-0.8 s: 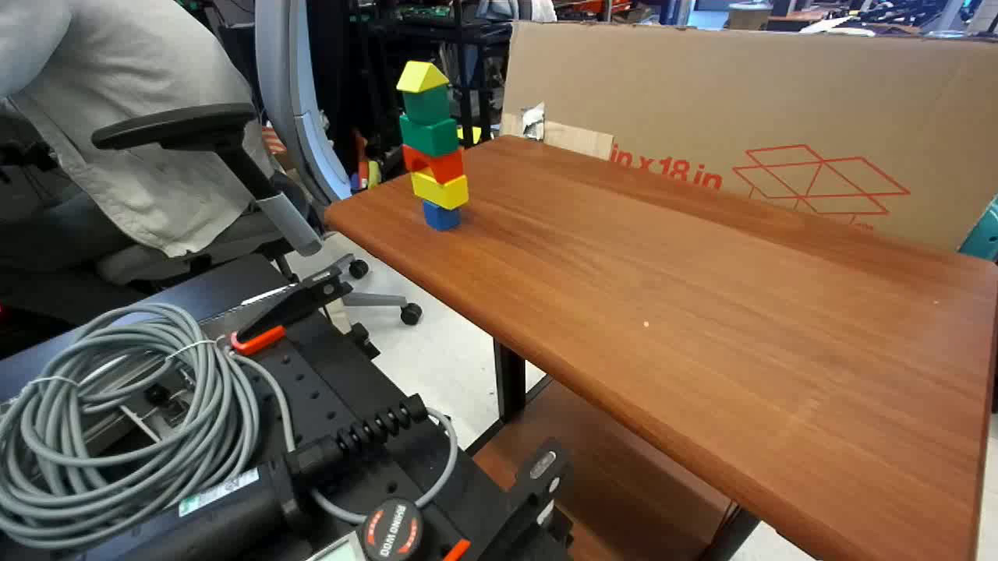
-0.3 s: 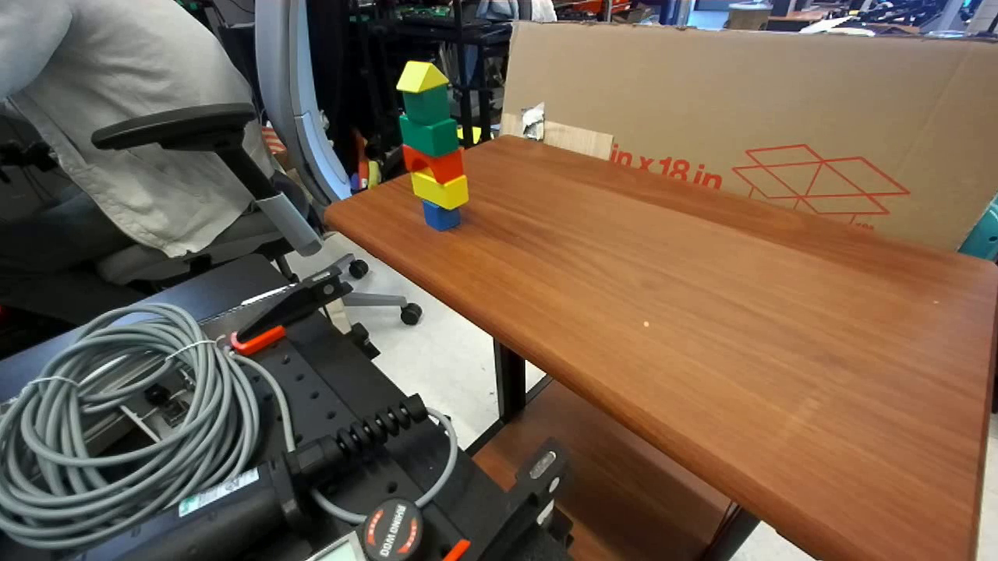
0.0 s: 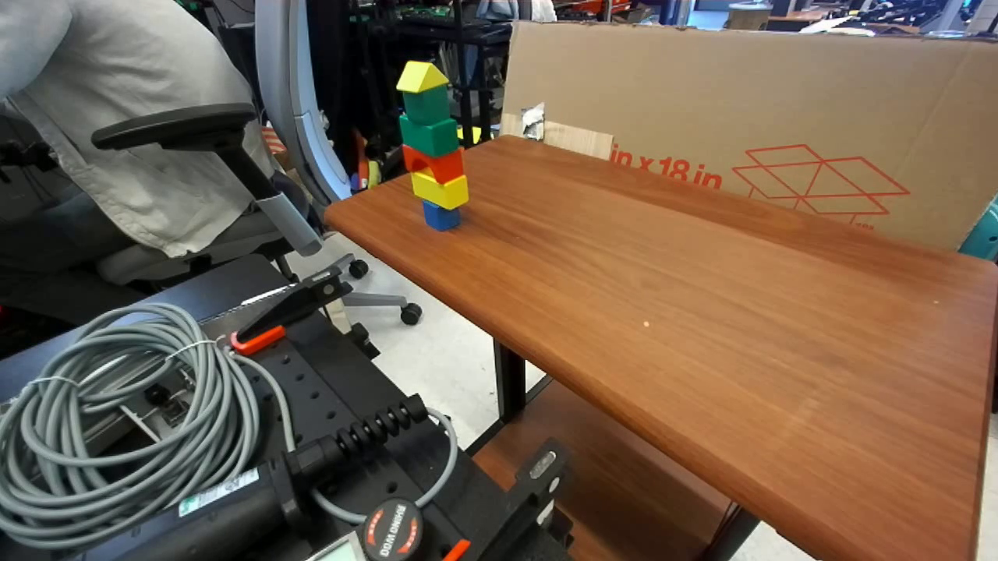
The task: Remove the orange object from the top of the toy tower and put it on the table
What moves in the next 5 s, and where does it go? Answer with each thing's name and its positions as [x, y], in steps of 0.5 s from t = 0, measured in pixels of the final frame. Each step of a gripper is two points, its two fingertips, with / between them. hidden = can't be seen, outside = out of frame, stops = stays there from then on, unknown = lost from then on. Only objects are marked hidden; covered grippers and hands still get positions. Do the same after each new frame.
yellow triangular block: [421, 76] [421, 76] [421, 76] [421, 76] [421, 76] [421, 76] [421, 76] [422, 75] [431, 50] [463, 29] [521, 105]
black robot gripper: outside outside outside outside outside [377, 42]/[448, 44] [382, 49]/[451, 52] [400, 59]/[446, 62] [422, 41]/[451, 44] [453, 19]/[484, 23] [507, 94]/[543, 98]

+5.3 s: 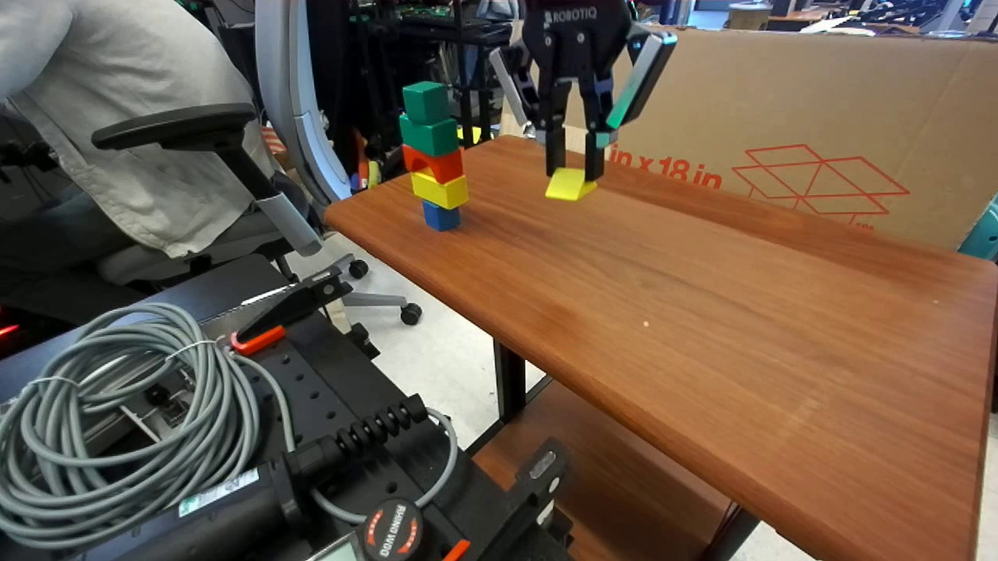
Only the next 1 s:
yellow triangular block: [571, 184] [585, 247] [590, 250]
black robot gripper: [555, 175]/[594, 179] [571, 237]/[606, 243] [555, 189]/[629, 198]

